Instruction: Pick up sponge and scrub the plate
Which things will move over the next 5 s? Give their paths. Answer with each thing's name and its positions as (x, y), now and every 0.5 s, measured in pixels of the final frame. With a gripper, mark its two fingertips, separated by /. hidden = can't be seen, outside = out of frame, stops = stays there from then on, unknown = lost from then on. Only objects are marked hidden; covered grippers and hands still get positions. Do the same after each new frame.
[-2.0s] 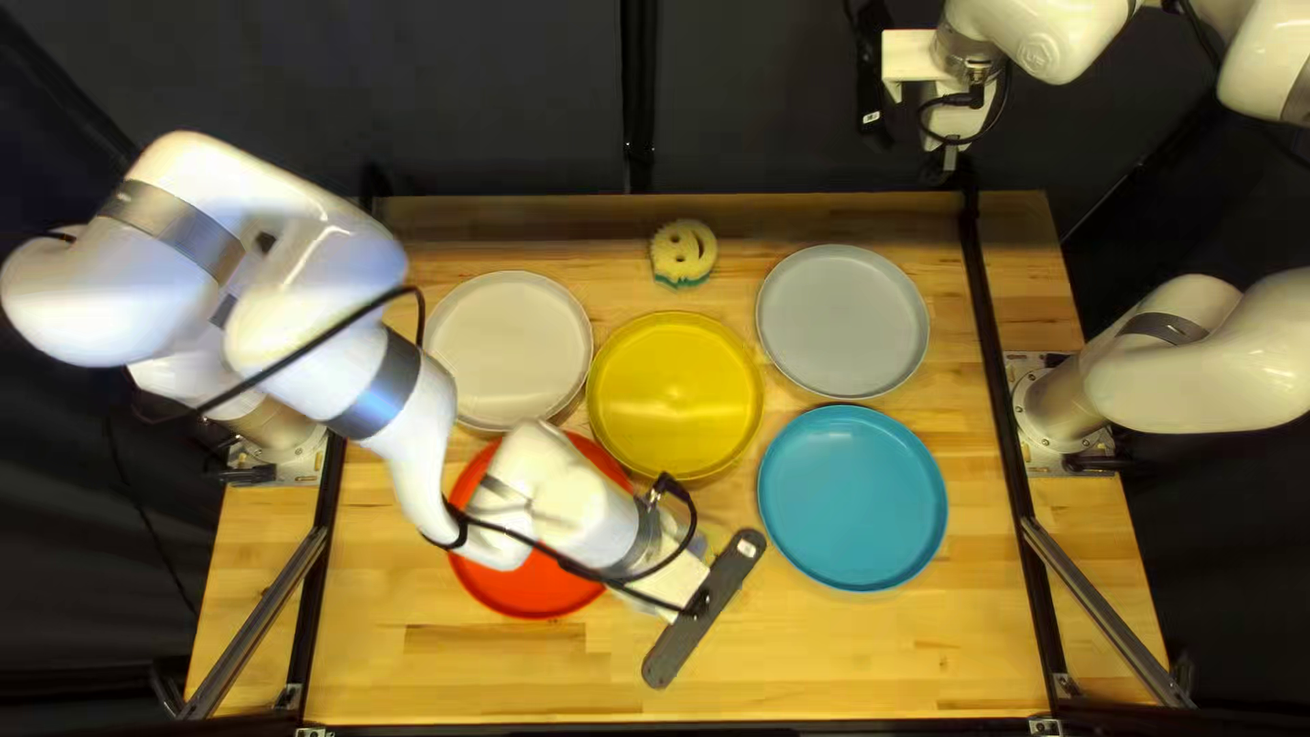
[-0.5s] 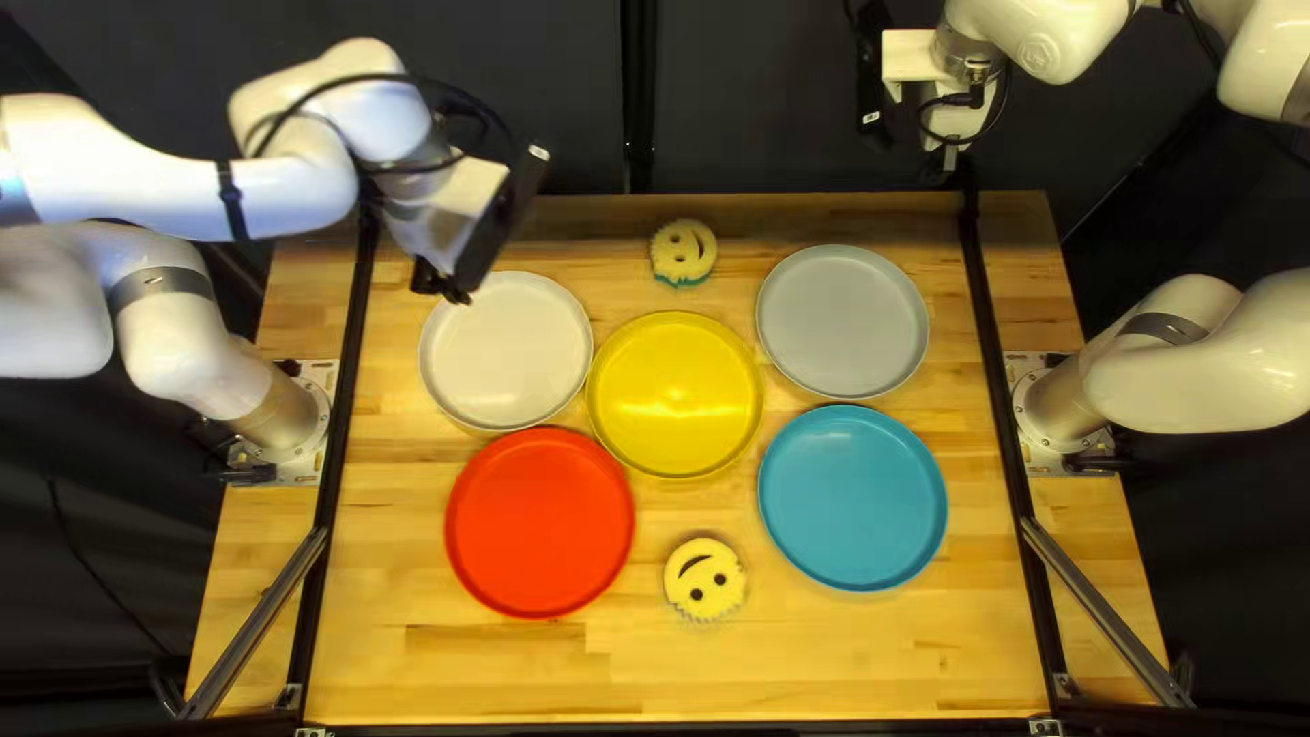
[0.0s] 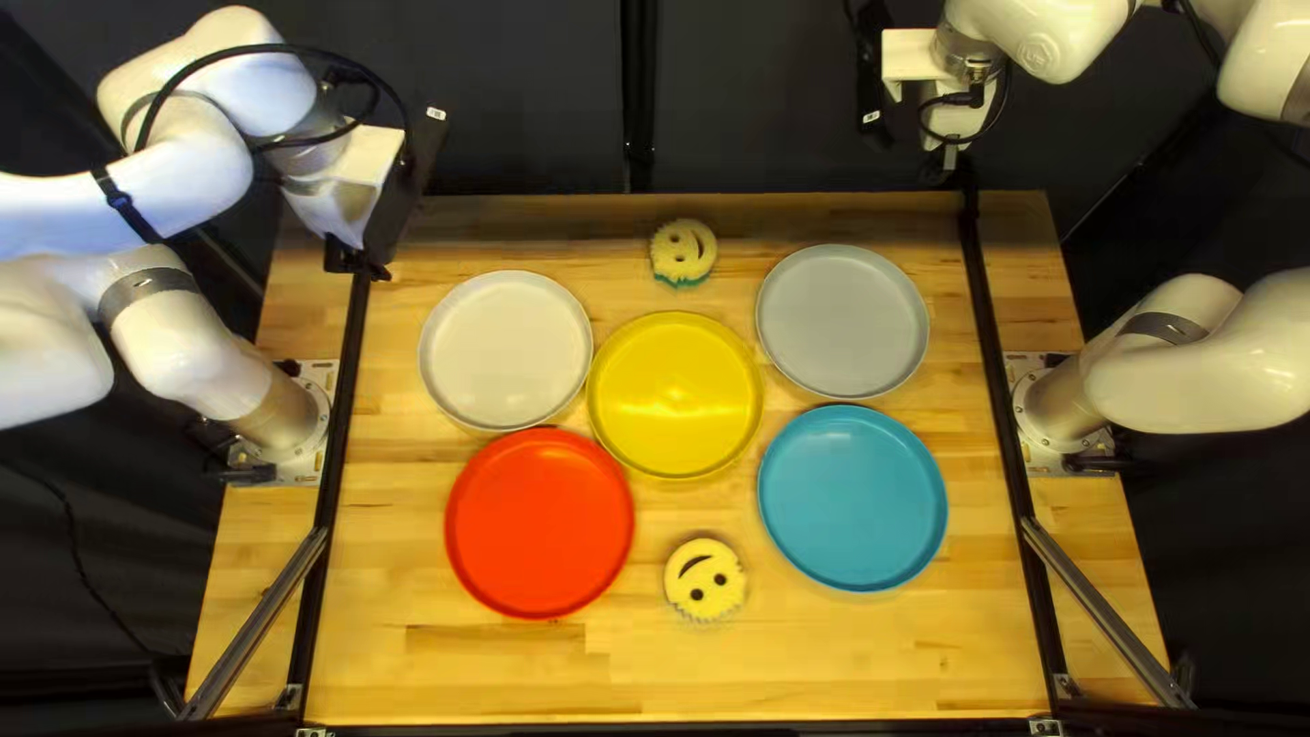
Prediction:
robot's right gripper: (935, 178)/(933, 117) (935, 178)/(933, 117) (935, 178)/(933, 117) (927, 181)/(927, 120) (869, 208)/(871, 151) (790, 223)/(792, 172) (787, 224)/(788, 173) (739, 228)/(742, 180) (718, 223)/(723, 177) (683, 235)/(691, 192) (686, 228)/(686, 227)

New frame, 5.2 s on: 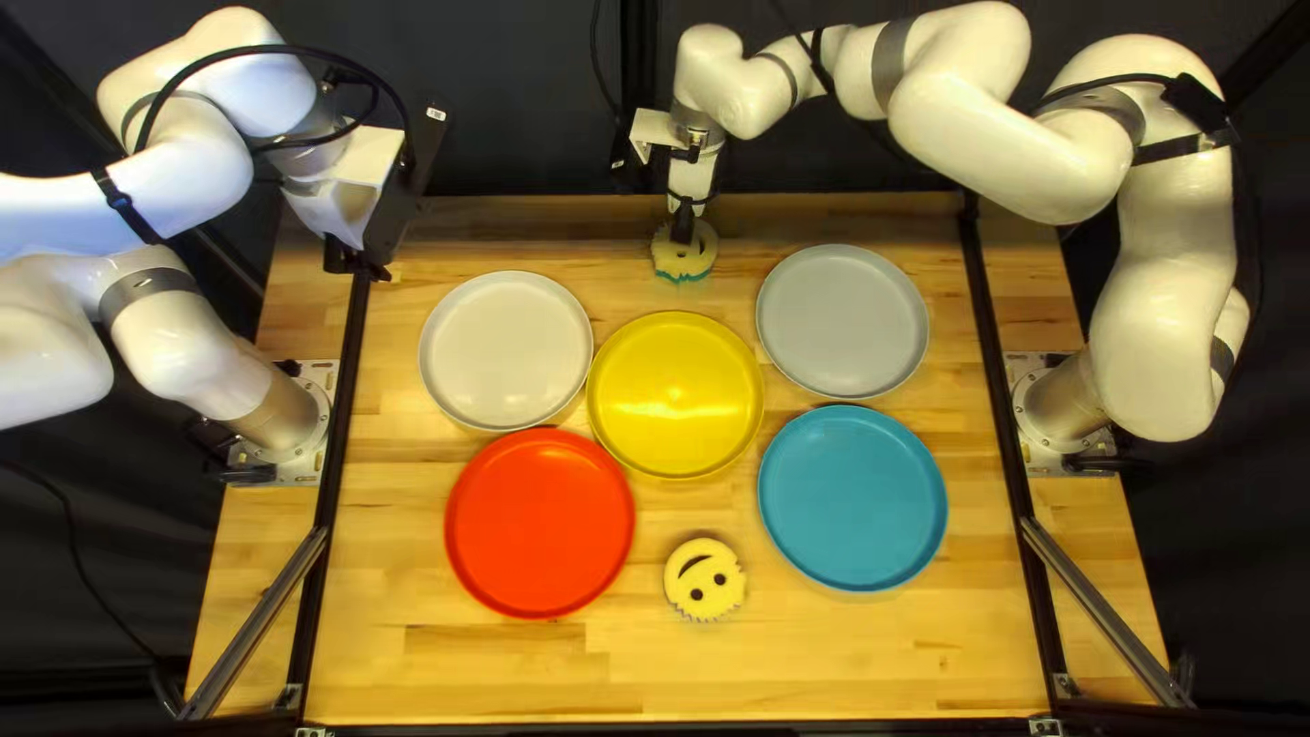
yellow and teal smiley sponge: (684, 252) (702, 244) (744, 256) (786, 267) (808, 298) (811, 323) (816, 328) (825, 333) (831, 329) (829, 304) (836, 314)
robot's right gripper: (686, 226)/(686, 226) (709, 214)/(709, 214) (785, 229)/(785, 229) (806, 239)/(806, 239) (811, 264)/(811, 264) (815, 304)/(815, 304) (811, 273)/(811, 273) (826, 276)/(826, 276) (841, 312)/(841, 312) (834, 276)/(834, 276) (837, 276)/(837, 276)

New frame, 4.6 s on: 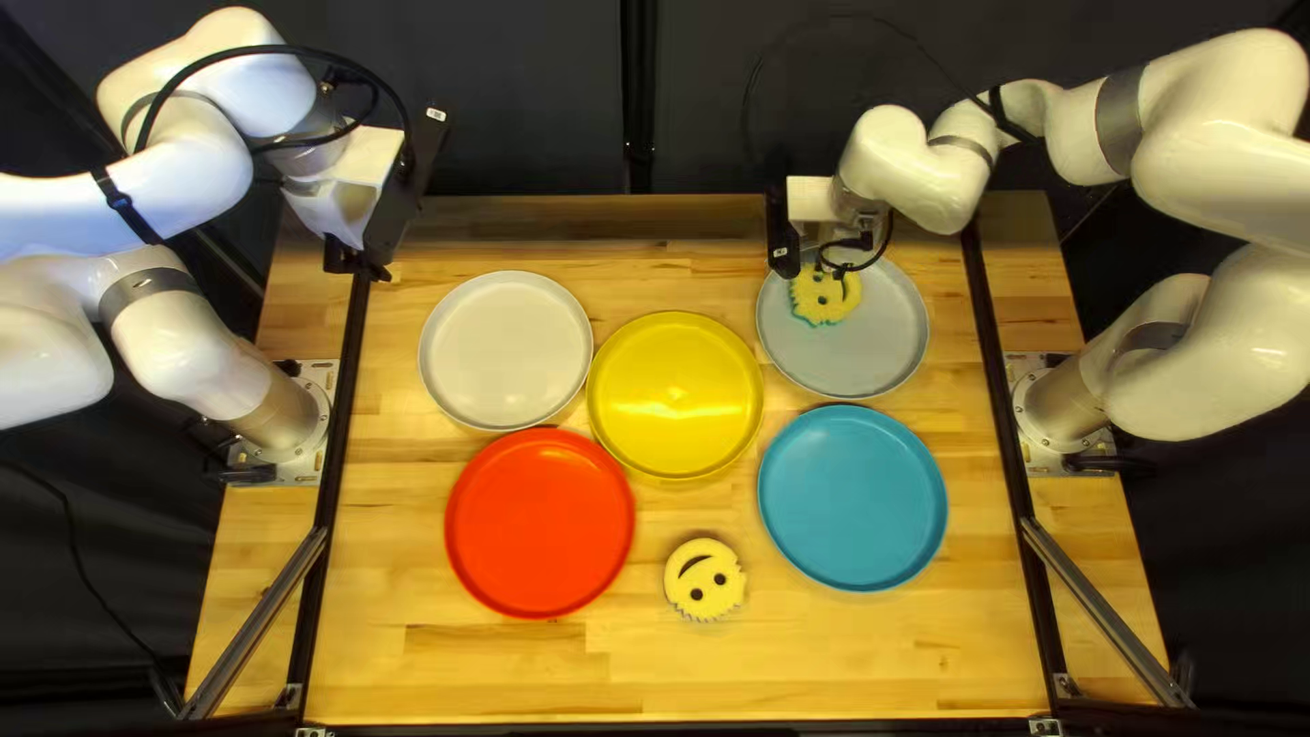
yellow and teal smiley sponge: (825, 293) (841, 322) (858, 334) (866, 336) (875, 338) (884, 340) (869, 311) (873, 308) (880, 326) (856, 294) (874, 321)
robot's right gripper: (830, 265)/(830, 265) (844, 291)/(844, 291) (860, 303)/(860, 303) (859, 260)/(859, 260) (877, 279)/(877, 279) (885, 309)/(885, 309) (868, 272)/(868, 272) (874, 280)/(874, 280) (881, 297)/(881, 297) (854, 260)/(854, 260) (874, 280)/(874, 280)

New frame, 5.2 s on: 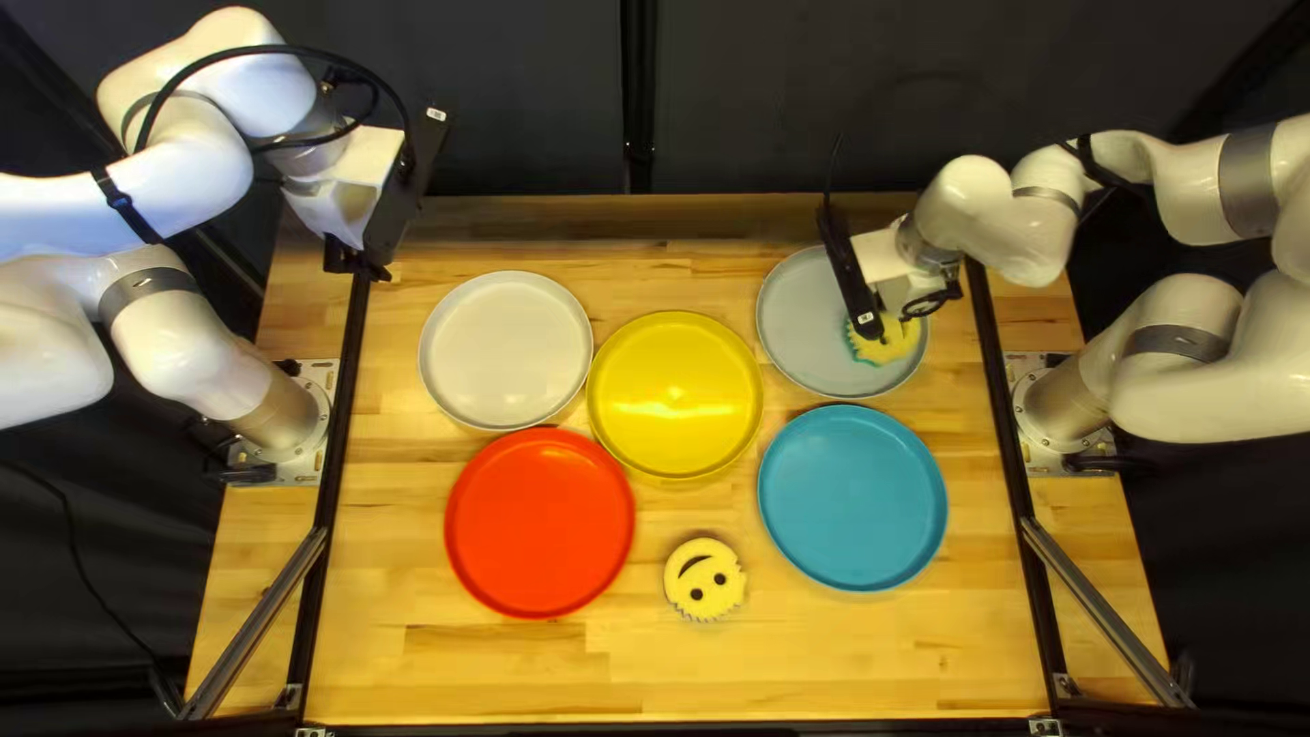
yellow and teal smiley sponge: (882, 334) (859, 314) (845, 295) (859, 323) (837, 309) (828, 293) (821, 315) (820, 330) (828, 335) (852, 343) (814, 333)
robot's right gripper: (881, 302)/(881, 302) (855, 285)/(855, 285) (842, 265)/(842, 265) (863, 302)/(863, 302) (837, 276)/(837, 276) (832, 268)/(832, 268) (836, 308)/(836, 308) (809, 285)/(809, 285) (828, 304)/(828, 304) (856, 314)/(856, 314) (809, 301)/(809, 301)

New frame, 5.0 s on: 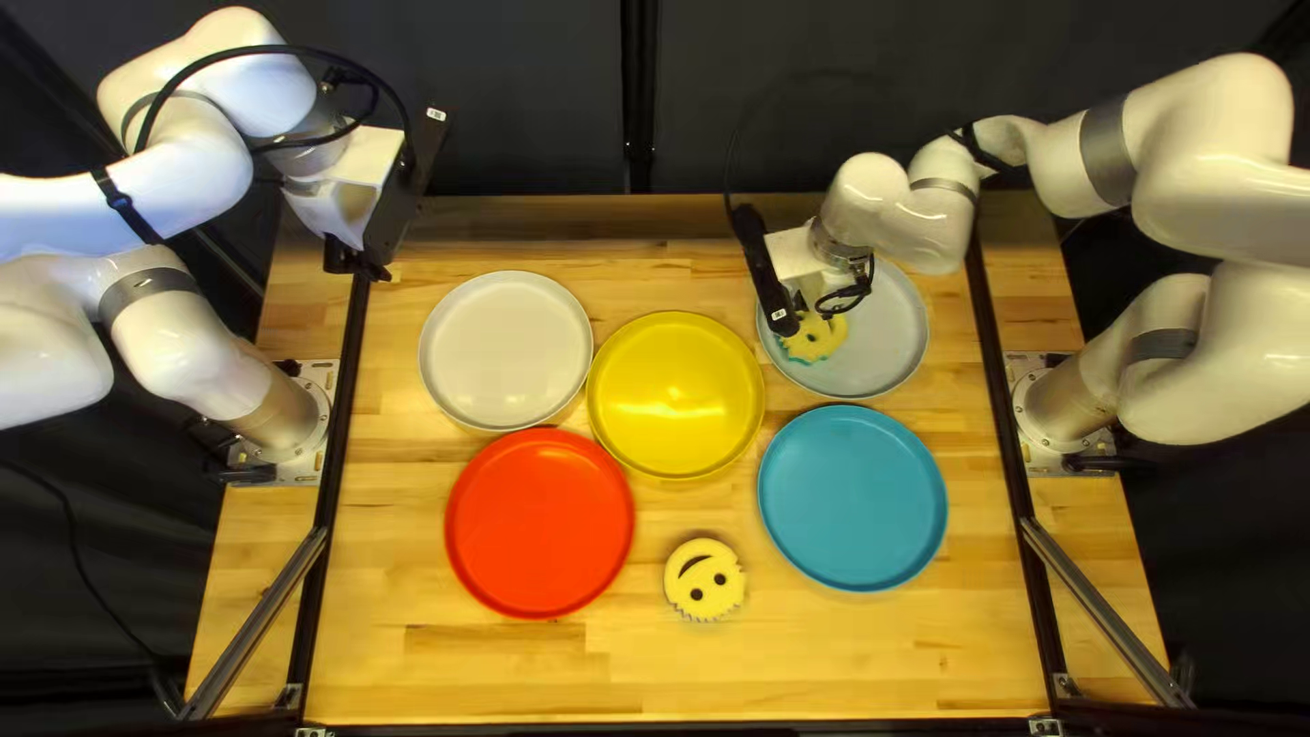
yellow and teal smiley sponge: (811, 332) (843, 325) (830, 317) (824, 310) (846, 306) (851, 303) (838, 303) (825, 303) (828, 303) (866, 301) (869, 314)
robot's right gripper: (808, 301)/(808, 301) (836, 295)/(836, 295) (856, 289)/(856, 289) (812, 280)/(812, 280) (857, 278)/(857, 278) (841, 271)/(841, 271) (842, 257)/(842, 257) (853, 267)/(853, 267) (807, 274)/(807, 274) (857, 273)/(857, 273) (839, 278)/(839, 278)

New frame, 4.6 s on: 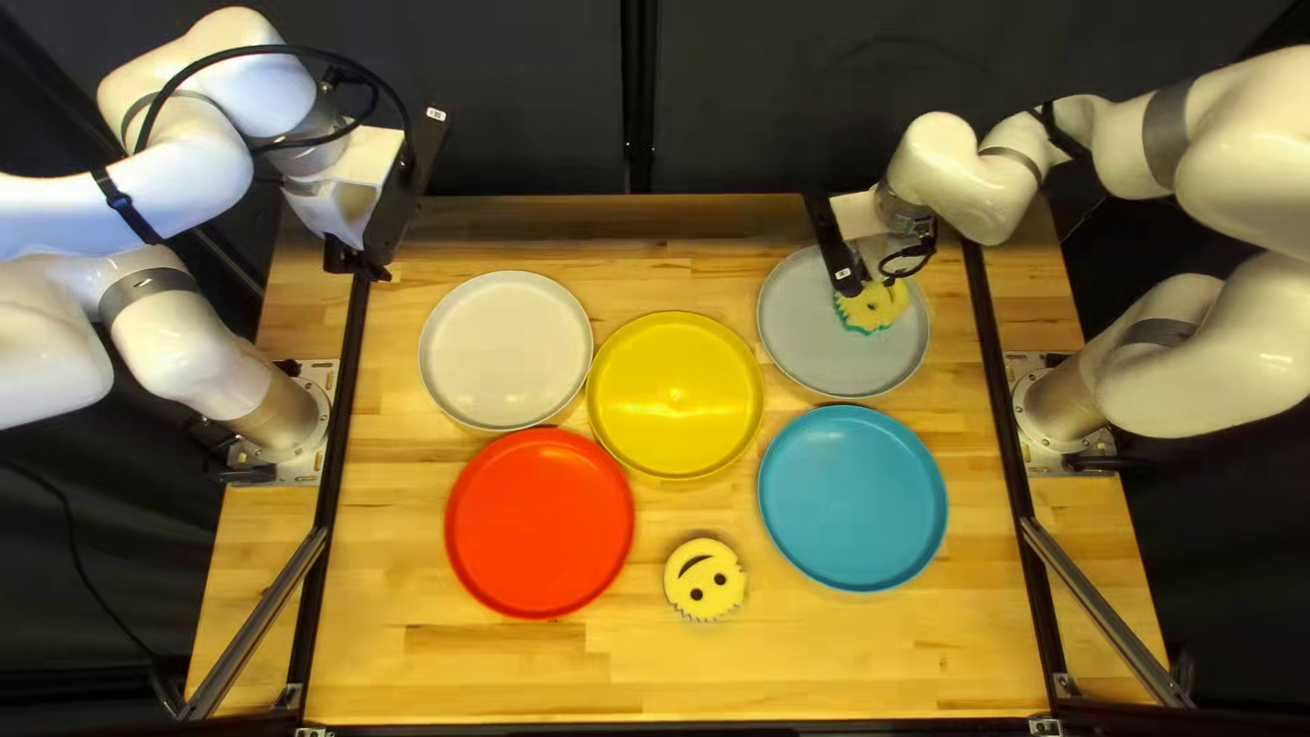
yellow and teal smiley sponge: (870, 301) (869, 316) (867, 331) (866, 345) (834, 340) (840, 329) (857, 329) (830, 343) (839, 381) (837, 421) (834, 461)
robot's right gripper: (869, 273)/(869, 273) (827, 279)/(827, 279) (827, 297)/(827, 297) (862, 314)/(862, 314) (813, 305)/(813, 305) (842, 299)/(842, 299) (854, 300)/(854, 300) (827, 314)/(827, 314) (834, 349)/(834, 349) (831, 363)/(831, 363) (821, 424)/(821, 424)

